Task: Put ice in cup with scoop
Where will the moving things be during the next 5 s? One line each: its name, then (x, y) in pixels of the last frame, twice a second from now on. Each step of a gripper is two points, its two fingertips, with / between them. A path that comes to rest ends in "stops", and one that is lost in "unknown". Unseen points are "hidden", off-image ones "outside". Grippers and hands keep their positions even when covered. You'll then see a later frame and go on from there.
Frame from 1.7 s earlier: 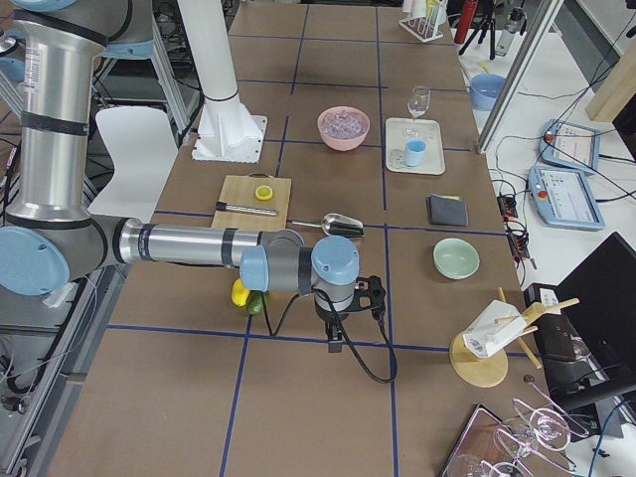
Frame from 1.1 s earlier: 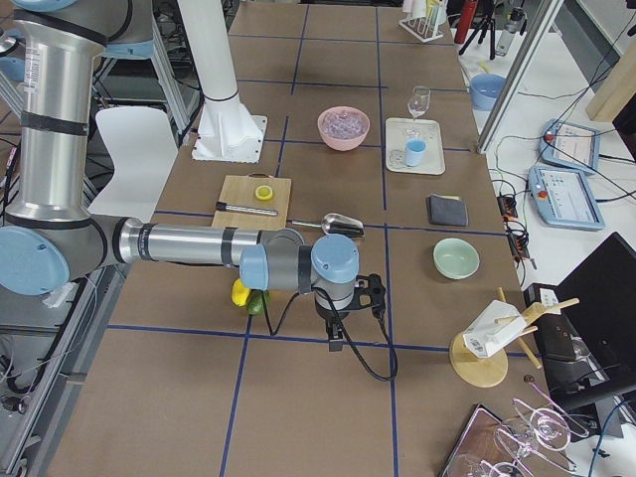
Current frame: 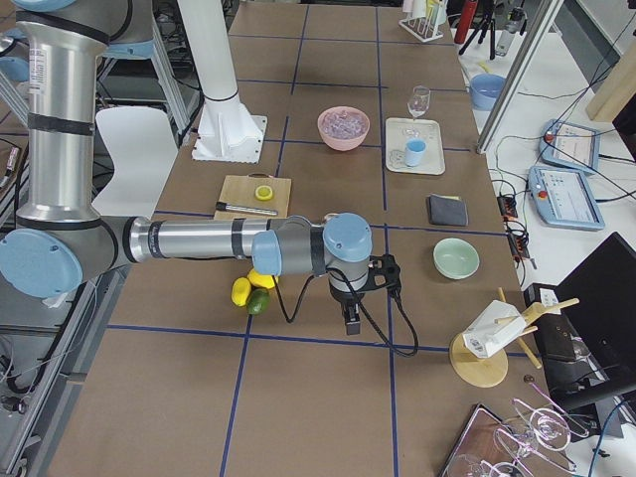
robot's left gripper: outside outside outside outside (387, 5)/(374, 14) (376, 40)/(358, 45) (365, 69)/(346, 71) (354, 99)/(334, 100) (350, 115)/(330, 116) stops
robot's right gripper: (345, 293)/(351, 328) (344, 289)/(350, 324) (345, 287)/(351, 321) (348, 285)/(352, 319) (351, 274)/(354, 307) (354, 263)/(357, 296) (352, 244)/(356, 274) (350, 221)/(354, 248) (345, 205)/(348, 230) (342, 195)/(344, 220) (332, 187)/(332, 210)

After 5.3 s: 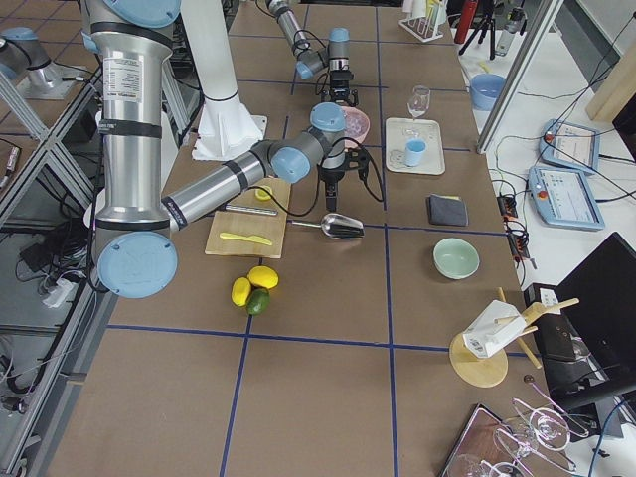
metal ice scoop: (336, 226) (336, 226) (336, 226) (336, 224) (335, 222) (339, 209) (347, 189) (353, 167) (348, 136) (341, 127) (335, 118)
robot's right gripper: (324, 188)/(323, 211) (312, 196)/(310, 218) (307, 208)/(304, 228) (304, 216)/(302, 235) (300, 221)/(299, 230) (300, 211)/(300, 216) (310, 201)/(311, 206) (324, 184)/(329, 187) (322, 150)/(327, 152) (315, 129)/(319, 132) (311, 118)/(316, 120)

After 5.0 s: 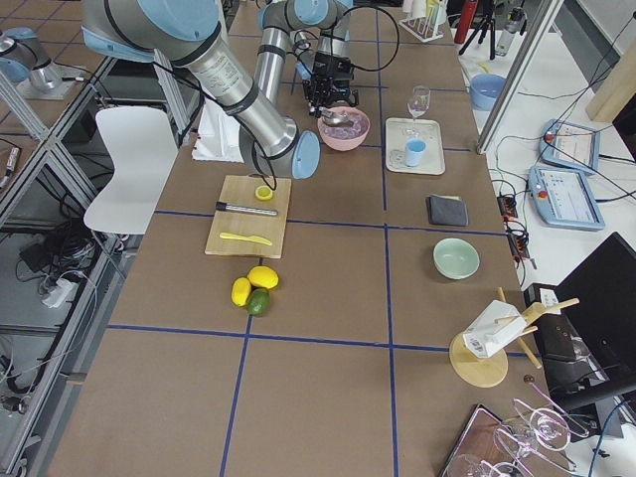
metal ice scoop: (335, 118) (328, 119) (328, 121) (331, 123) (335, 127) (338, 130) (341, 126) (343, 119) (345, 112) (348, 107) (355, 106)
robot's right gripper: (311, 118)/(316, 120) (307, 116)/(312, 118) (308, 117)/(313, 118) (312, 120)/(317, 121) (318, 129)/(322, 130) (319, 138)/(324, 140) (318, 142)/(323, 144) (321, 140)/(325, 142) (320, 128)/(325, 130) (322, 120)/(326, 122) (329, 118)/(332, 122)

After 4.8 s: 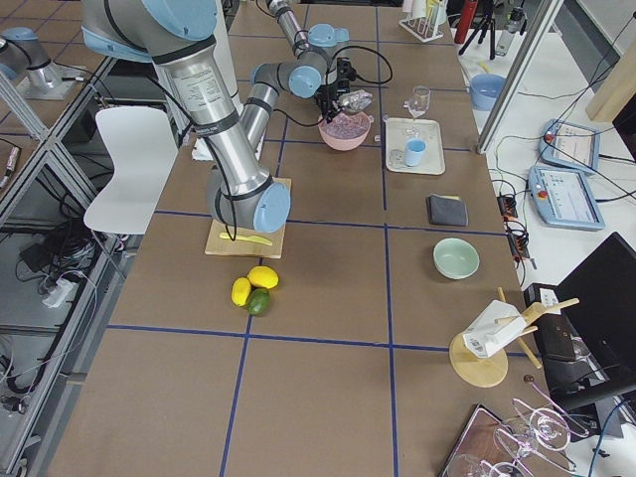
metal ice scoop: (351, 103) (364, 112) (377, 120) (389, 126) (395, 131) (395, 133) (394, 133) (394, 133) (391, 135) (388, 139) (384, 143)
robot's right gripper: (327, 119)/(330, 123) (336, 118)/(338, 123) (343, 125)/(344, 129) (352, 131)/(354, 134) (366, 134)/(369, 137) (367, 134)/(370, 136) (367, 135)/(371, 137) (367, 133)/(371, 136) (367, 132)/(371, 134) (366, 132)/(371, 134) (360, 135)/(363, 138)

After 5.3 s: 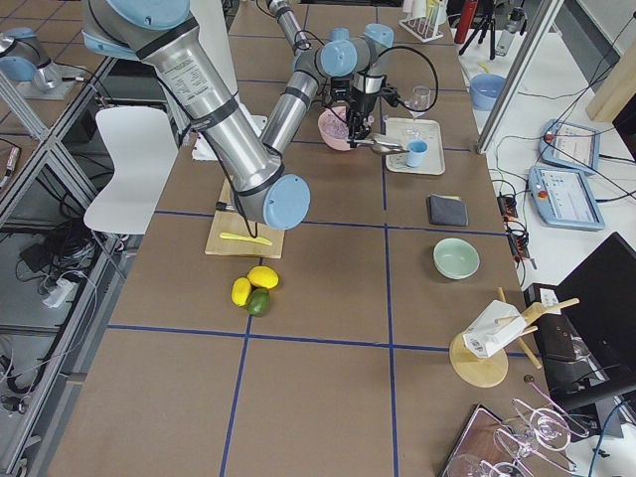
metal ice scoop: (382, 145) (371, 159) (357, 185) (344, 208) (339, 216) (333, 224) (333, 224) hidden hidden hidden (333, 224)
robot's left gripper: (352, 117)/(331, 118) (352, 117)/(331, 118) (352, 117)/(331, 118) (352, 117)/(331, 118) (352, 117)/(331, 118) (352, 117)/(331, 118) (352, 117)/(331, 118) (354, 116)/(334, 117) (368, 103)/(348, 106) (387, 76)/(369, 81) (404, 29)/(388, 36)
robot's right gripper: (351, 143)/(354, 147) (332, 156)/(332, 161) (319, 181)/(319, 186) (307, 205)/(306, 210) (300, 219)/(299, 224) (297, 219)/(296, 225) (304, 210)/(301, 228) (326, 221)/(328, 244) (336, 253)/(344, 281) (328, 274)/(334, 306) (320, 287)/(321, 321)

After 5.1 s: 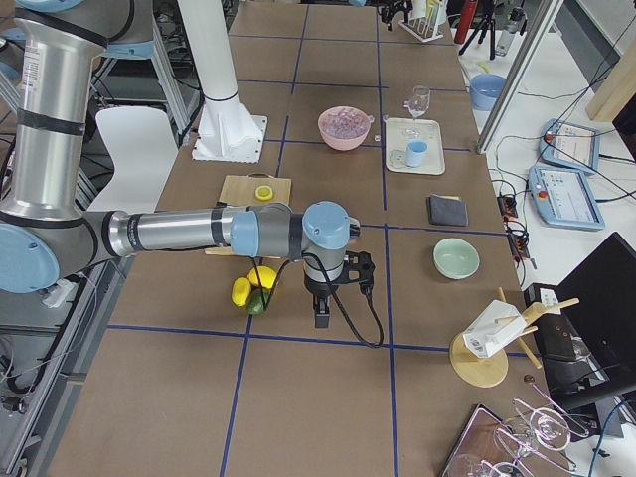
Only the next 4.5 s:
robot's left gripper: (404, 16)/(390, 24) outside outside outside stops

